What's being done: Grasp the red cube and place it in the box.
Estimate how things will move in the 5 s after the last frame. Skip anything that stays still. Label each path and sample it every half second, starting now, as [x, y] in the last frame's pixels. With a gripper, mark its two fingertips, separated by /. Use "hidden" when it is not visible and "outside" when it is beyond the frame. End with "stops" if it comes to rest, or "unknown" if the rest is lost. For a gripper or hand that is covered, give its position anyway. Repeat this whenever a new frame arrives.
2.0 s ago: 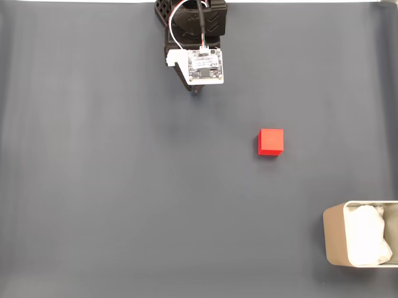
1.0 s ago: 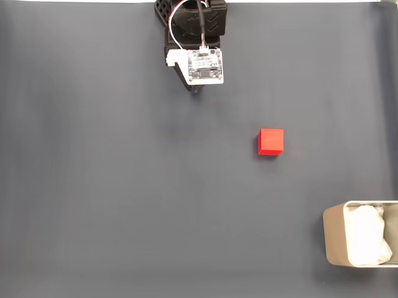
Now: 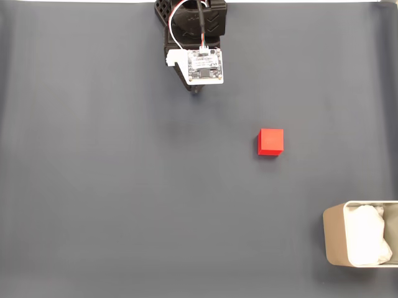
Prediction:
black robot gripper: [190, 91]/[197, 92] [191, 94]/[197, 96] [193, 108]/[200, 109] [202, 115]/[209, 116] [226, 114]/[234, 113] [261, 114]/[274, 110] [272, 115]/[297, 103] [267, 119]/[301, 99] [263, 128]/[300, 103] [261, 136]/[298, 111] [260, 141]/[296, 116]

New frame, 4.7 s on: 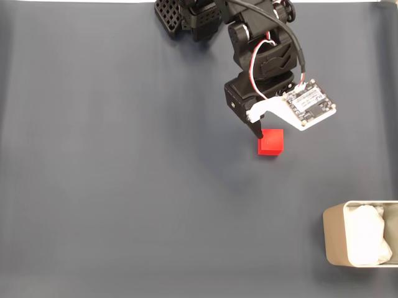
red cube: [271, 142] [271, 142] [271, 142] [272, 143] [277, 143] [283, 143] [284, 143] stops
black robot gripper: [261, 138]/[297, 113] [260, 143]/[295, 118] [260, 147]/[295, 122] [262, 149]/[295, 124] [268, 151]/[301, 126] [276, 154]/[308, 127] [277, 154]/[309, 128] [276, 152]/[307, 128] [273, 150]/[301, 131] [275, 150]/[300, 134] [278, 148]/[301, 134]

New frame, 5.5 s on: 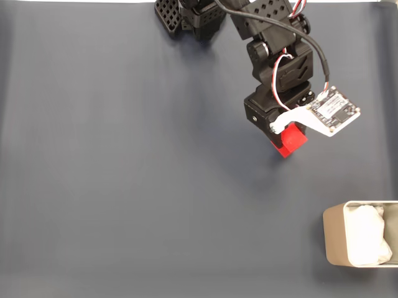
red cube: [289, 140] [312, 151] [337, 166] [359, 187] [373, 206] [381, 218] [389, 226] [394, 229] [395, 229] [395, 228] [378, 229]
black robot gripper: [280, 147]/[302, 133] [301, 158]/[327, 143] [325, 173]/[353, 155] [347, 194]/[375, 174] [361, 214]/[389, 194] [371, 227]/[395, 206] [380, 235]/[397, 214] [385, 238]/[397, 217] [385, 238]/[397, 217] [385, 237]/[397, 215] [385, 236]/[397, 210]

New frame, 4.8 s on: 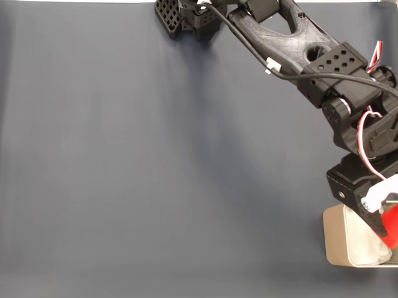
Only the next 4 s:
red cube: [394, 227] [354, 233] stops
black robot gripper: [385, 236]/[397, 212] [384, 236]/[397, 206] [386, 231]/[397, 202] [317, 216]/[328, 204] [261, 191]/[271, 190] [224, 153]/[232, 153] [194, 121]/[201, 122] [192, 108]/[198, 110] [190, 91]/[197, 93]

